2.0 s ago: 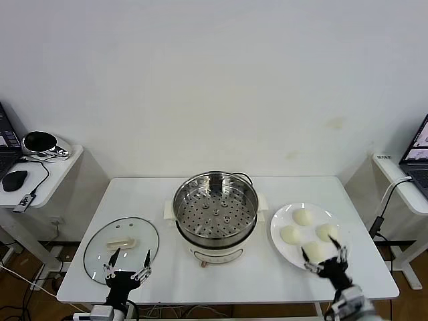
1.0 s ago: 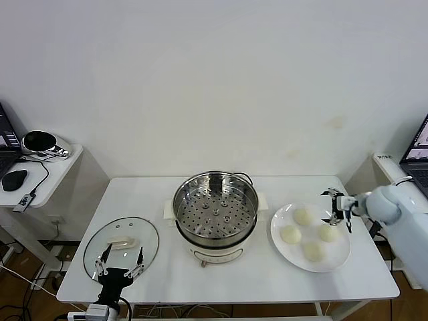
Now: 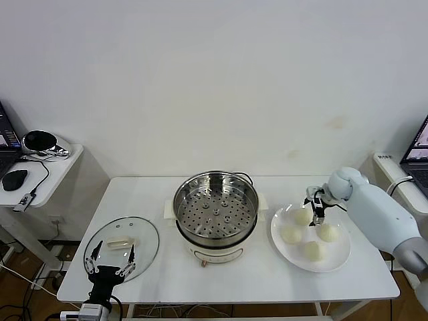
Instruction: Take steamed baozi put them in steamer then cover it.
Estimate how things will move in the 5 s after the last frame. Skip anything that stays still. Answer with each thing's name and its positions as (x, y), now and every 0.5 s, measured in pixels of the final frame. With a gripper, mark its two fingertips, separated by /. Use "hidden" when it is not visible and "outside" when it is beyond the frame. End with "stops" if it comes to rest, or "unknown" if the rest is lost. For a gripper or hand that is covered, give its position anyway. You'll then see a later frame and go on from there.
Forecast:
white baozi: (303, 217) (302, 216) (303, 213) (300, 179) (249, 172) (221, 177) (215, 187) (213, 191) stops
robot's left gripper: (103, 241)/(134, 245) (103, 242)/(134, 246) (104, 240)/(135, 245) (107, 237)/(137, 242) (100, 239)/(131, 243) (96, 240)/(128, 243) (96, 239)/(127, 243) (93, 240)/(125, 243) (97, 234)/(129, 238) (100, 234)/(132, 239) (96, 237)/(128, 241)
robot's right gripper: (307, 206)/(311, 226) (305, 210)/(308, 225) (307, 206)/(310, 219) (296, 168)/(300, 182) (242, 158)/(251, 172) (213, 174)/(228, 184) (209, 186)/(225, 191) (206, 184)/(228, 191) (238, 165)/(257, 181) (300, 188)/(312, 212) (310, 209)/(320, 233)

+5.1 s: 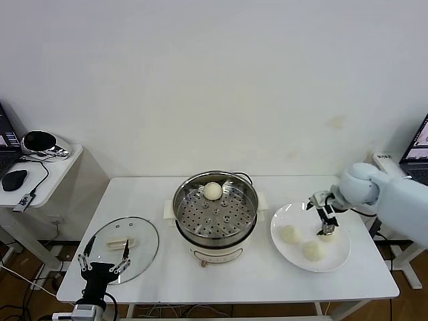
white baozi: (290, 234) (290, 234) (290, 234) (290, 234) (294, 224) (282, 197) (237, 186) (207, 193) (195, 203) (191, 207) (191, 207)
robot's right gripper: (309, 212)/(318, 236) (300, 222)/(307, 244) (293, 224)/(299, 245) (291, 227)/(296, 244) (295, 219)/(300, 235) (288, 185)/(293, 203) (234, 177)/(236, 194) (205, 189)/(205, 206) (196, 196)/(195, 214) (207, 187)/(208, 210) (269, 185)/(276, 210)

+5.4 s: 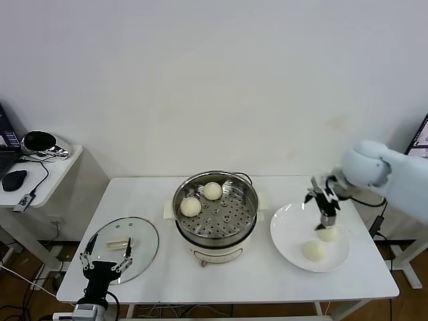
white baozi: (314, 251) (314, 251) (313, 250) (312, 248) (313, 228) (283, 185) (237, 189) (216, 213) (211, 225) stops
robot's left gripper: (98, 236)/(130, 239) (96, 237)/(129, 241) (95, 237)/(128, 241) (94, 238)/(127, 241) (96, 236)/(128, 240) (94, 235)/(127, 239) (89, 235)/(122, 238) (85, 236)/(119, 238) (84, 236)/(118, 238) (84, 233)/(118, 236) (92, 230)/(125, 234)
robot's right gripper: (309, 206)/(318, 232) (321, 233)/(331, 258) (318, 237)/(327, 261) (313, 241)/(319, 260) (314, 224)/(320, 242) (284, 175)/(291, 193) (228, 180)/(242, 196) (208, 211)/(227, 219) (202, 225)/(224, 231) (212, 199)/(237, 209) (284, 177)/(300, 199)

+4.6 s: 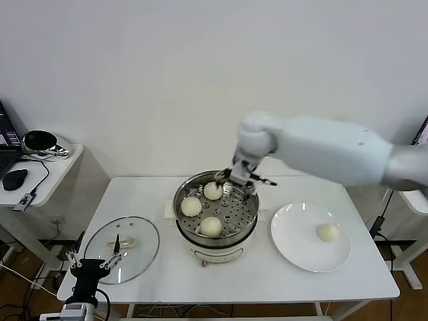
white baozi: (327, 232) (327, 232) (327, 232) (327, 232) (327, 232) (326, 230) (325, 216) (313, 205) (281, 204) (250, 203) (232, 203)
robot's left gripper: (85, 233)/(119, 235) (93, 230)/(126, 234) (92, 233)/(125, 237) (88, 235)/(121, 239) (87, 234)/(120, 238) (87, 235)/(120, 238) (90, 233)/(123, 237) (96, 232)/(129, 236) (90, 234)/(123, 237) (86, 233)/(120, 236) (86, 233)/(120, 236)
robot's right gripper: (222, 190)/(246, 202) (299, 182)/(313, 205) (341, 207)/(349, 230) (338, 218)/(345, 240) (328, 223)/(334, 244) (326, 224)/(331, 242) (329, 217)/(333, 234) (311, 185)/(315, 203) (258, 171)/(260, 190) (234, 187)/(235, 206) (236, 197)/(236, 215)

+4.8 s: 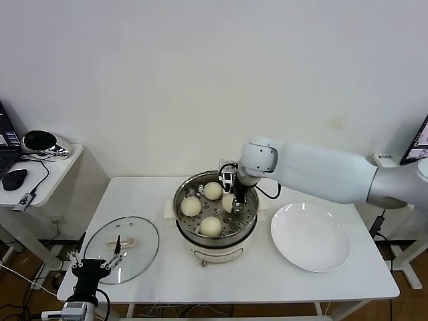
robot's left gripper: (86, 233)/(120, 236) (86, 233)/(119, 236) (89, 232)/(122, 235) (86, 234)/(120, 236) (79, 244)/(112, 248) (87, 241)/(103, 254) (106, 237)/(111, 252) (113, 228)/(116, 242) (116, 224)/(118, 239) (116, 219)/(118, 234) (115, 225)/(116, 232)
robot's right gripper: (234, 195)/(235, 213) (237, 193)/(237, 215) (246, 178)/(244, 202) (257, 158)/(243, 180) (308, 167)/(281, 180) (381, 207)/(347, 206) (415, 234)/(379, 228) (426, 247)/(388, 239) (424, 251)/(386, 243) (424, 253)/(386, 245) (420, 253)/(382, 245)

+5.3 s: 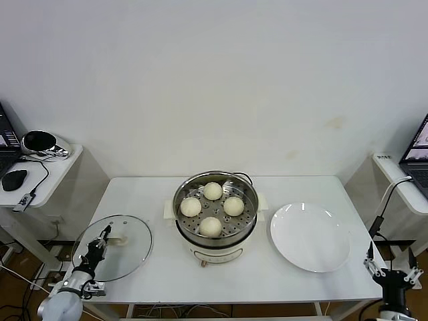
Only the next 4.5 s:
glass lid with cream handle: (112, 247) (99, 238) (124, 219) (152, 202) (191, 199) (209, 202) (213, 204) stops
robot's left gripper: (112, 226)/(112, 228) (95, 215)/(96, 217) (88, 188)/(90, 190) (142, 175)/(143, 177) (186, 170)/(187, 172) (206, 174)/(207, 176) (213, 177)/(213, 179) (215, 179)/(215, 181) (214, 177)/(215, 185) (194, 188)/(205, 207)
robot's right gripper: (415, 251)/(378, 244) (404, 248)/(367, 242) (389, 246)/(354, 241) (375, 247)/(342, 243) (368, 248)/(335, 244) (367, 248)/(335, 245) (367, 249)/(335, 246) (367, 250)/(334, 247) (365, 250)/(333, 247) (360, 252)/(328, 249)

